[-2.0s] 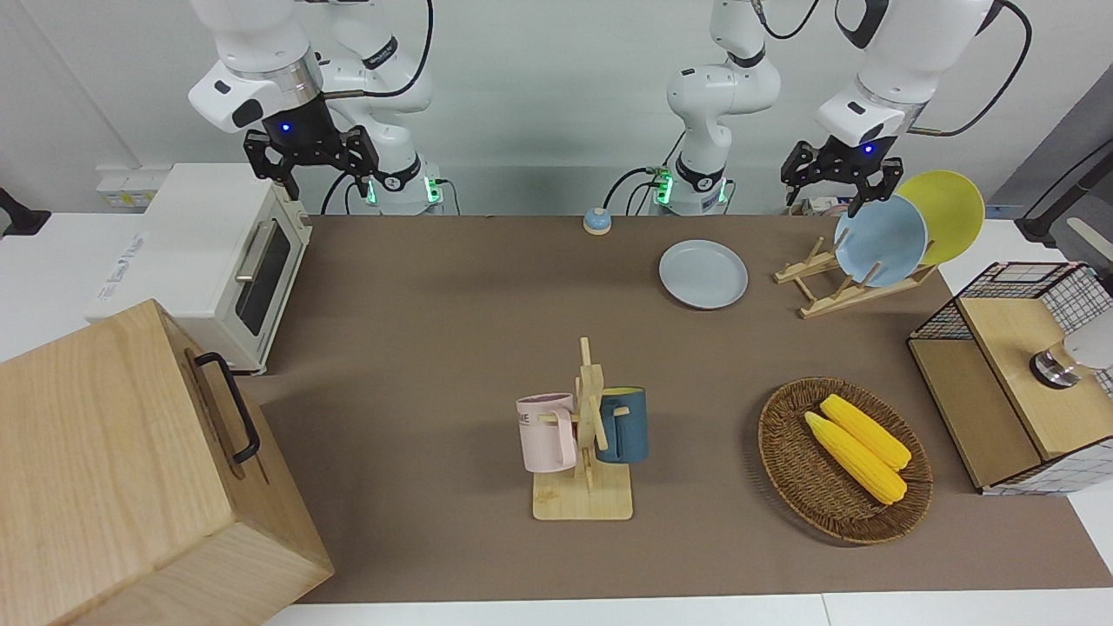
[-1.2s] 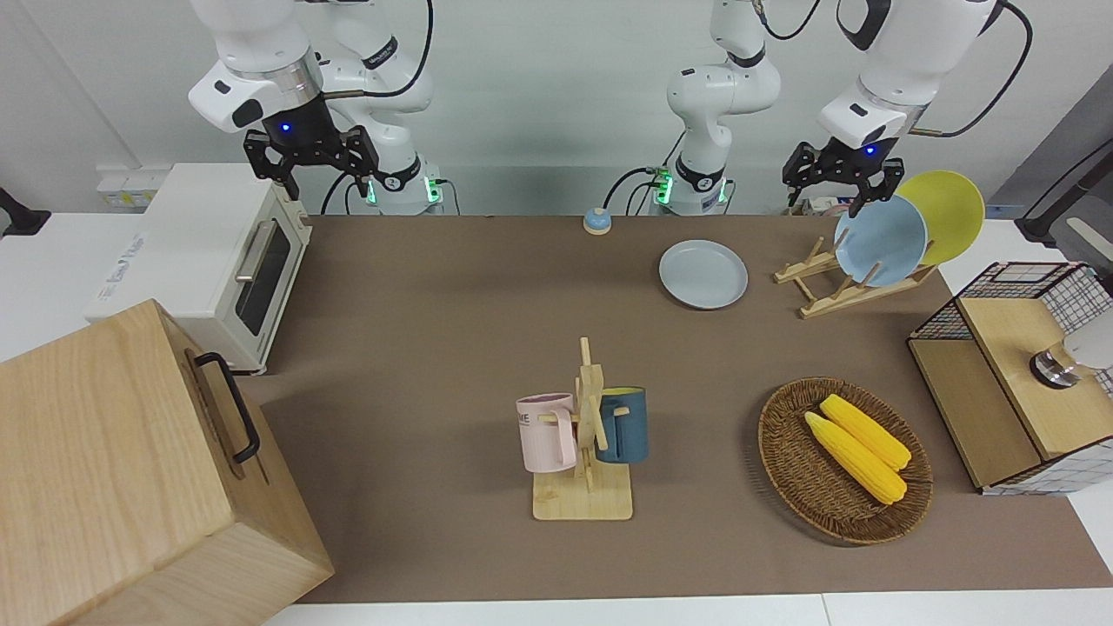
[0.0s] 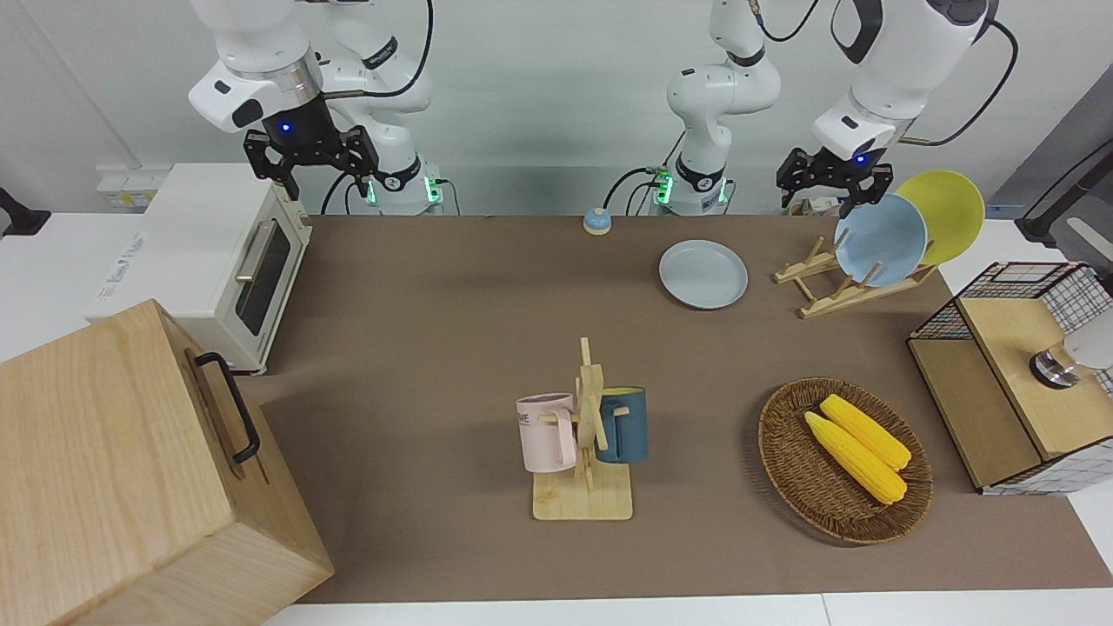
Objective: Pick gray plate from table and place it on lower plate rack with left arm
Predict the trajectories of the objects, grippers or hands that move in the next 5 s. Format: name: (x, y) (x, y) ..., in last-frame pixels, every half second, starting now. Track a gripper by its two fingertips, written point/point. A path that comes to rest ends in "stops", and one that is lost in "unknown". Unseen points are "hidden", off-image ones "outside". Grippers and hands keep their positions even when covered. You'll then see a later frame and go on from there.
right gripper: (783, 207)/(842, 217) (768, 221)/(824, 231) (754, 236)/(805, 245) (740, 251)/(789, 258) (733, 260)/(780, 268) (729, 265)/(775, 272) (726, 271)/(772, 278) (723, 277)/(768, 284) (736, 282)/(749, 285) stops

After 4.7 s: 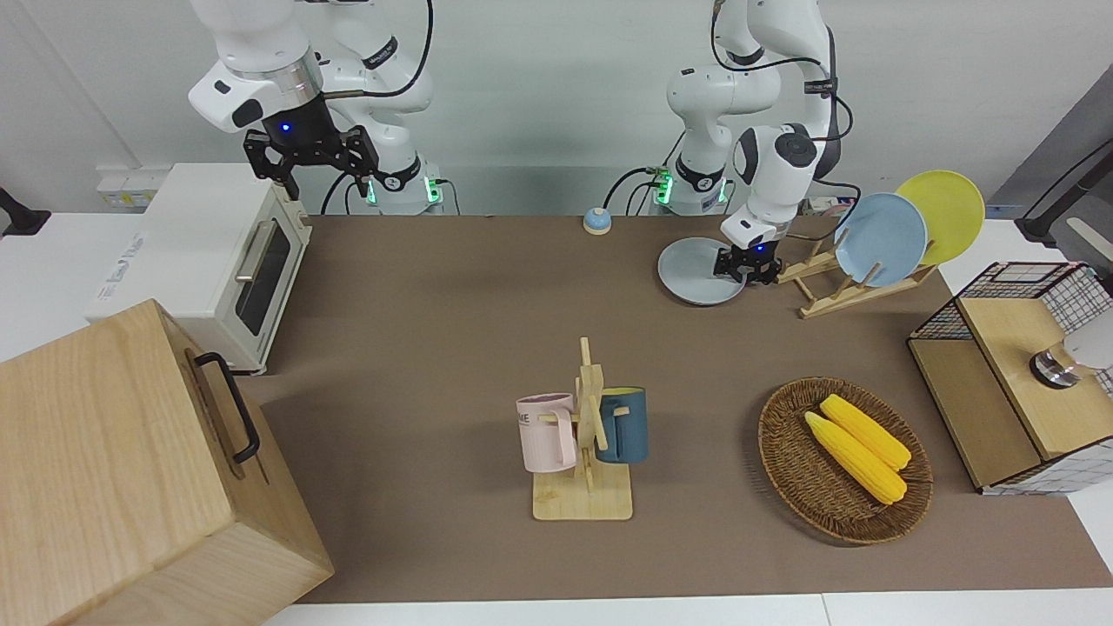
gray plate: (703, 270) (705, 262) (708, 254) (720, 234) (741, 193) (764, 185) (813, 193) (851, 202) (854, 215) (849, 230) (848, 242)
right gripper: (737, 282)/(748, 283) (742, 271)/(752, 273) (746, 261)/(757, 263) (760, 239)/(771, 241) (788, 198)/(798, 200) (812, 187)/(821, 189) (850, 179)/(858, 180) (882, 173)/(891, 173) (882, 178)/(889, 176) (875, 188)/(880, 185) (873, 200)/(878, 197)

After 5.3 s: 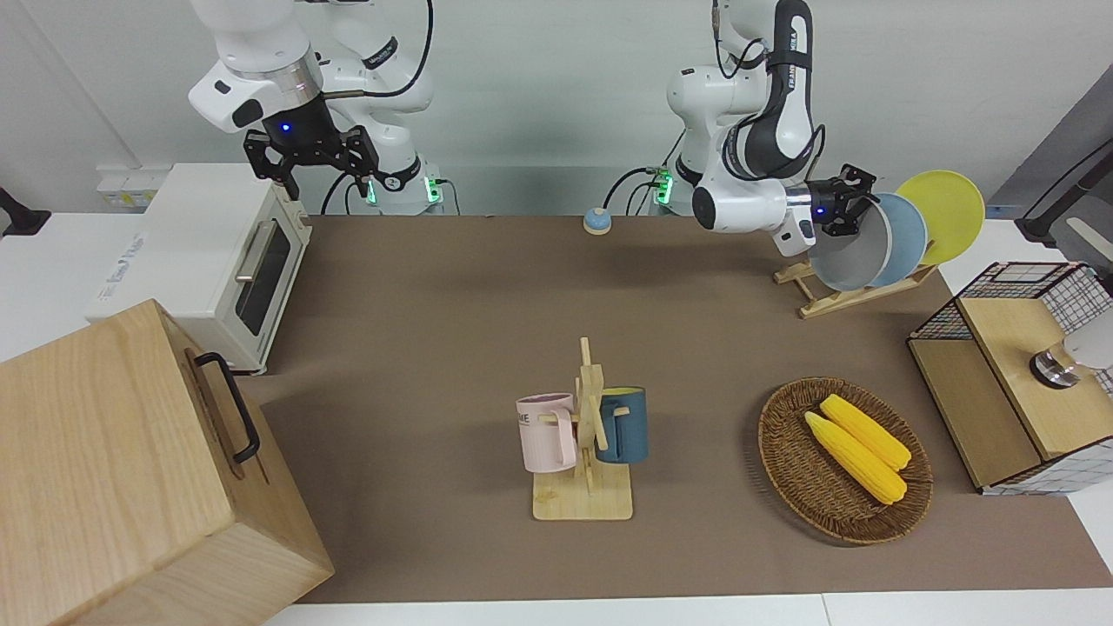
gray plate: (849, 245) (833, 252) (828, 256) stops
right gripper: (873, 203)/(878, 200) (854, 214)/(859, 209) (848, 221)/(857, 209) (850, 236)/(863, 201) (832, 234)/(860, 189) (795, 214)/(845, 178) (775, 191)/(838, 179) (772, 189)/(839, 194) (776, 198)/(845, 212) (781, 205)/(851, 223) (784, 205)/(853, 222)

